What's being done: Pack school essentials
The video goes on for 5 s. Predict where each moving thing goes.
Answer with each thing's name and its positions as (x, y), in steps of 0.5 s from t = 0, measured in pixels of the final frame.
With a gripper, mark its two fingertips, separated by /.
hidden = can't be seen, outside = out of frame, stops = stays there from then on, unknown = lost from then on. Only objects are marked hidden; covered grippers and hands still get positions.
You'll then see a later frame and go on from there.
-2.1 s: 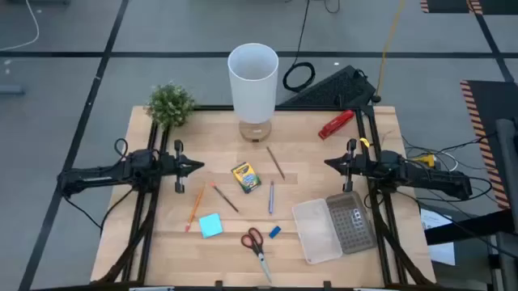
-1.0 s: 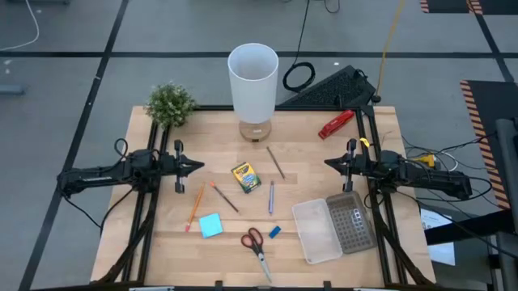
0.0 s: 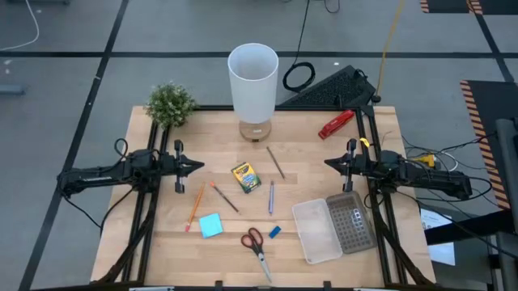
robot's left gripper: (205, 165)/(205, 166) (205, 165)/(205, 166) (205, 165)/(205, 166) (205, 165)/(205, 166) (205, 165)/(205, 166) (204, 165)/(204, 166) (198, 163)/(198, 163) (198, 163)/(198, 164) (211, 167)/(211, 168) stops
robot's right gripper: (324, 163)/(324, 163) (324, 163)/(324, 163) (325, 162)/(325, 162) (326, 158)/(326, 158) (319, 147)/(319, 147) (311, 147)/(311, 147) (305, 150)/(305, 150) (300, 152)/(300, 152) (285, 159)/(285, 159) (276, 171)/(279, 165) (273, 169)/(278, 162)

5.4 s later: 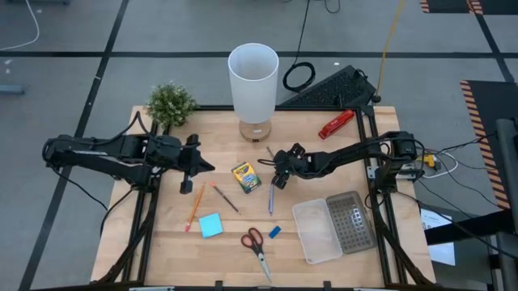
gray pencil: (276, 162) (276, 162) (276, 163) (278, 163) (281, 165) (278, 169) stops

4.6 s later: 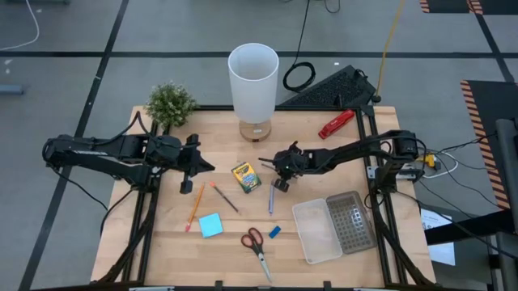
gray pencil: (279, 172) (279, 173) (286, 189) (299, 205) (312, 221) (314, 228) (311, 229) stops
robot's left gripper: (215, 168)/(215, 169) (215, 168)/(215, 169) (215, 168)/(215, 169) (215, 168)/(215, 169) (216, 168)/(216, 169) (218, 166)/(218, 167) (220, 164)/(220, 165) (220, 163)/(220, 164) (228, 168)/(228, 169) (239, 181)/(239, 182) (255, 188)/(253, 197)
robot's right gripper: (275, 169)/(275, 168) (274, 170)/(274, 169) (281, 187)/(282, 186) (293, 208)/(294, 207) (308, 222)/(309, 221) (311, 223)/(312, 222) (307, 225)/(308, 224) (302, 228)/(308, 225) (298, 217)/(302, 213) (293, 203)/(296, 197) (300, 188)/(302, 181)

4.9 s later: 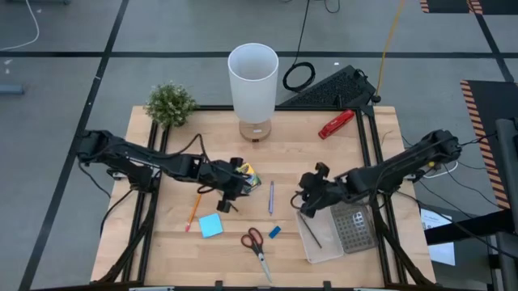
robot's left gripper: (252, 187)/(249, 195) (264, 199)/(260, 205) (273, 198)/(267, 199) (274, 194)/(269, 195) (270, 194)/(267, 195) (269, 196)/(267, 197) (269, 195)/(267, 197) (271, 193)/(266, 199) (267, 196)/(266, 198) (269, 193)/(268, 195) (265, 186)/(264, 188)
robot's right gripper: (296, 190)/(299, 184) (310, 179)/(313, 172) (314, 180)/(316, 173) (314, 180)/(316, 173) (314, 180)/(316, 173) (314, 180)/(316, 173) (313, 180)/(315, 173) (313, 180)/(315, 173) (312, 180)/(315, 173) (314, 180)/(316, 173) (308, 177)/(310, 170)

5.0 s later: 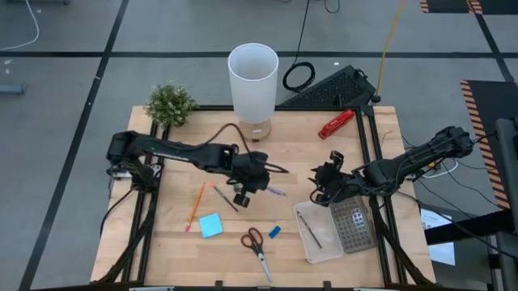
purple mechanical pencil: (270, 189) (274, 194) (278, 198) (281, 201) (283, 203) (285, 205) (289, 202) (296, 216) (307, 224) (312, 227) (311, 228)
robot's left gripper: (265, 186)/(264, 188) (278, 194)/(277, 196) (282, 200)/(280, 202) (282, 199)/(280, 202) (282, 203)/(281, 205) (282, 202)/(281, 205) (274, 185)/(271, 197) (259, 184)/(256, 196) (252, 190)/(249, 202) (245, 200)/(242, 212) (241, 204)/(238, 216)
robot's right gripper: (308, 177)/(310, 170) (293, 189)/(293, 181) (295, 199)/(294, 189) (290, 205)/(288, 194) (284, 211)/(282, 201) (283, 206)/(282, 205) (285, 201)/(285, 199) (294, 216)/(294, 214) (305, 228)/(306, 226) (306, 224)/(308, 223) (305, 229)/(308, 226)

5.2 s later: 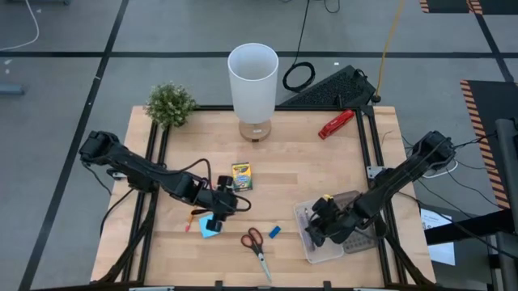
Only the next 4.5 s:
dark pencil with pink eraser: hidden (224, 197) (224, 197) (224, 197) (224, 198) (224, 197) (231, 194) (243, 193) (249, 193) (249, 193)
robot's left gripper: (237, 202)/(234, 214) (229, 199)/(224, 209) (225, 190)/(221, 200) (223, 190)/(219, 198) (221, 195)/(220, 197) (220, 195)/(219, 196) (227, 192)/(226, 194) (239, 188)/(239, 190) stops
robot's right gripper: (305, 230)/(309, 225) (305, 219)/(307, 210) (305, 212)/(306, 202) (306, 212)/(307, 202) (306, 212)/(307, 202) (304, 202)/(306, 192) (284, 199)/(287, 190) (268, 203)/(271, 191) (260, 201)/(262, 192) (262, 198)/(262, 194)

